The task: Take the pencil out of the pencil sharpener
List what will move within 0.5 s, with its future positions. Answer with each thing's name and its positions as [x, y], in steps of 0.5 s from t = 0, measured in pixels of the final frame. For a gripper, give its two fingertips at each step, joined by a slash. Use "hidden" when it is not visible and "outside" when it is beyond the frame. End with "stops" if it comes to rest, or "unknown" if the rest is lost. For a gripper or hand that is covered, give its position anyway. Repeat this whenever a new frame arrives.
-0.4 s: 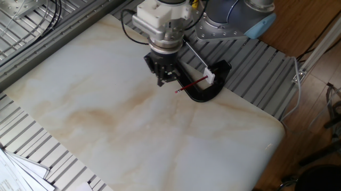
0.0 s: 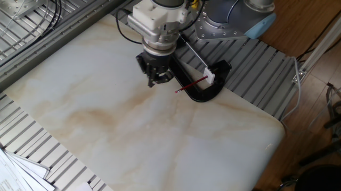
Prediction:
gripper: [153, 85]/[152, 85] [141, 89]/[141, 89]

